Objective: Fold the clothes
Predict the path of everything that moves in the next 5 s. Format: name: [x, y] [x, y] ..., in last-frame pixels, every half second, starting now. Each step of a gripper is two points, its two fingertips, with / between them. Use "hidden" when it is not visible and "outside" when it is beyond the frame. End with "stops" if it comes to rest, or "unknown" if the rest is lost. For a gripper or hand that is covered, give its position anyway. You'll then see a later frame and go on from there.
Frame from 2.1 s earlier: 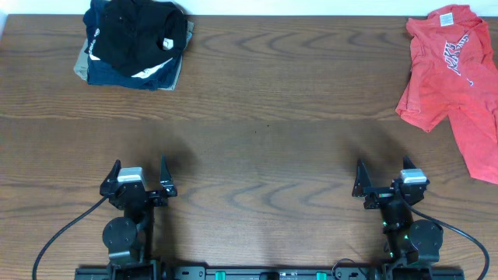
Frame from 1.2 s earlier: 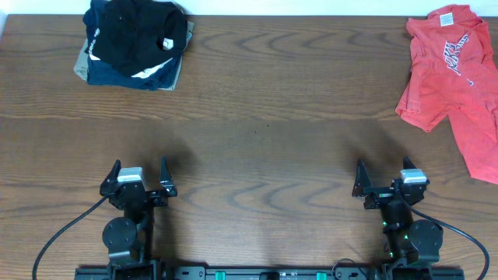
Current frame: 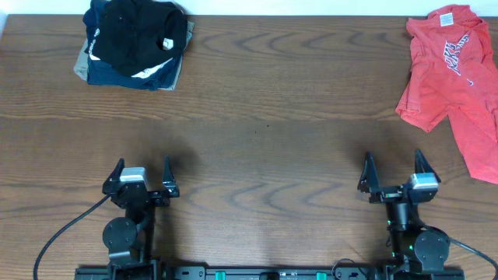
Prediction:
red printed t-shirt: [456, 86] [456, 86] [456, 86] [456, 86] [456, 86] [456, 86] [456, 86] [437, 91] [374, 112] [311, 135] [311, 135]
left gripper: [121, 158]/[167, 156] [115, 142]/[163, 141] [132, 101]/[162, 126] [148, 81]/[171, 117] [160, 78]/[182, 111] [160, 77]/[182, 110] [160, 76]/[183, 109] [151, 73]/[175, 107] [129, 74]/[155, 107] [153, 78]/[172, 114] [167, 80]/[184, 117]
right gripper: [368, 152]/[418, 149] [374, 145]/[428, 141] [355, 116]/[390, 90] [364, 106]/[389, 72] [388, 108]/[408, 76] [393, 112]/[413, 82] [398, 115]/[418, 87] [339, 109]/[351, 93] [265, 104]/[269, 89] [331, 79]/[347, 43] [359, 107]/[370, 82]

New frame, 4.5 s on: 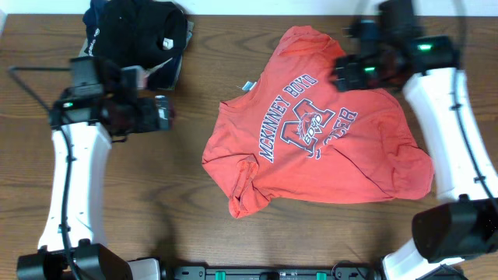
red printed t-shirt: [311, 135] [311, 135] [311, 135] [311, 129] [312, 118] [315, 122] [308, 123] [301, 123] stops
left gripper: [153, 78]/[172, 114] [167, 80]/[184, 117] [182, 83]/[195, 121] [191, 84]/[202, 123] stops
right gripper: [331, 79]/[347, 43] [359, 107]/[370, 82] [387, 135]/[393, 121] [405, 124]/[409, 117] [409, 73]/[410, 67] [401, 95]/[403, 90] [388, 94]/[400, 77] [374, 91]/[397, 61] [365, 101]/[387, 71] [356, 111]/[378, 81] [358, 116]/[373, 95]

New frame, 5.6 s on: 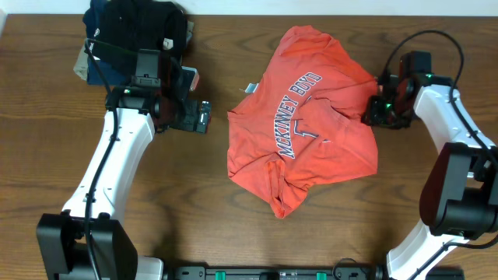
red printed t-shirt: [301, 123] [301, 123] [299, 123] [297, 124] [297, 124] [297, 124] [299, 123] [307, 122] [318, 121] stops
left gripper: [195, 84]/[205, 122] [195, 83]/[205, 121] [195, 82]/[205, 120] [195, 81]/[206, 119] [195, 80]/[206, 118] [195, 80]/[206, 118] [194, 82]/[204, 120] [217, 101]/[220, 137] [258, 133]/[248, 166] [285, 163]/[269, 193] [301, 187]/[281, 210]
right gripper: [364, 120]/[369, 113] [362, 121]/[365, 116] [342, 134]/[344, 129] [313, 144]/[315, 128] [313, 133]/[314, 105] [315, 130]/[314, 116] [339, 109]/[340, 103] [397, 99]/[397, 94] [466, 105]/[465, 100] [464, 106]/[464, 102] [463, 107]/[462, 103]

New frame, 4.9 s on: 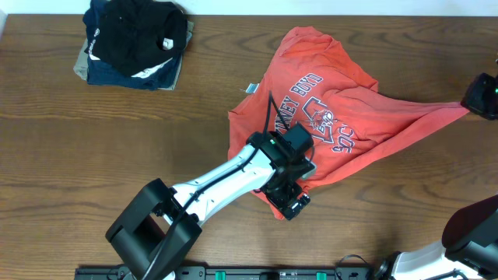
red printed t-shirt: [318, 121] [318, 121] [318, 119] [322, 96] [329, 80] [335, 90] [341, 106] [344, 117] [325, 91] [310, 73] [271, 121]
left gripper: [306, 184]/[285, 212] [288, 195]/[269, 203] [282, 188]/[274, 191] [242, 89]/[240, 94] [165, 25]/[166, 30] [161, 13]/[163, 19] [187, 12]/[188, 18] [212, 10]/[213, 16] [228, 3]/[229, 8] [191, 0]/[193, 3] outside
right gripper: [463, 107]/[462, 103] [462, 107]/[461, 103] [461, 107]/[461, 103] [461, 102]/[460, 98] outside outside outside outside [454, 48]/[454, 44] outside outside

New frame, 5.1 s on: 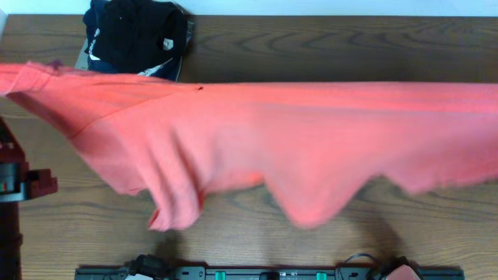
red printed t-shirt: [261, 134] [280, 128] [312, 115] [319, 107] [316, 121] [314, 128] stops
left gripper: outside [35, 4]/[38, 9] outside [228, 8]/[230, 13] [229, 51]/[230, 56] [231, 80]/[231, 85] [226, 72]/[227, 90] [214, 47]/[220, 86] [243, 121]/[238, 161] [259, 173]/[246, 208] [254, 198]/[246, 214]
right gripper: outside outside outside [451, 57]/[451, 52] [458, 82]/[457, 77] [455, 104]/[455, 100] [456, 104]/[463, 93] [463, 90]/[484, 68] [439, 124]/[470, 106] [430, 137]/[464, 121] [432, 139]/[456, 124]

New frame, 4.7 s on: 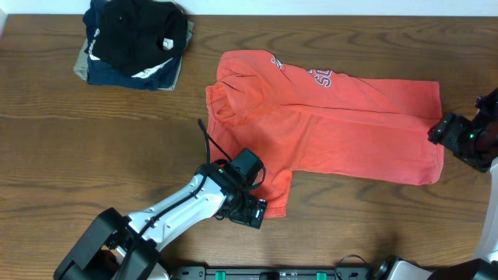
red printed t-shirt: [314, 128] [314, 128] [317, 122] [321, 120] [324, 119] [323, 119] [320, 121] stops
left gripper: [261, 188]/[247, 220] [249, 205]/[246, 210] [260, 159]/[257, 165] [242, 143]/[240, 149] [228, 132]/[228, 137] [218, 127]/[217, 133] [212, 112]/[212, 130] [218, 100]/[218, 136] [223, 117]/[223, 152] [223, 136]/[224, 156] [221, 145]/[222, 152]
right gripper: [430, 137]/[464, 121] [434, 141]/[451, 126] [426, 159]/[445, 140] [426, 168]/[446, 172] [424, 173]/[445, 191] [421, 174]/[437, 189] [424, 167]/[432, 176] [432, 155]/[436, 159] stops

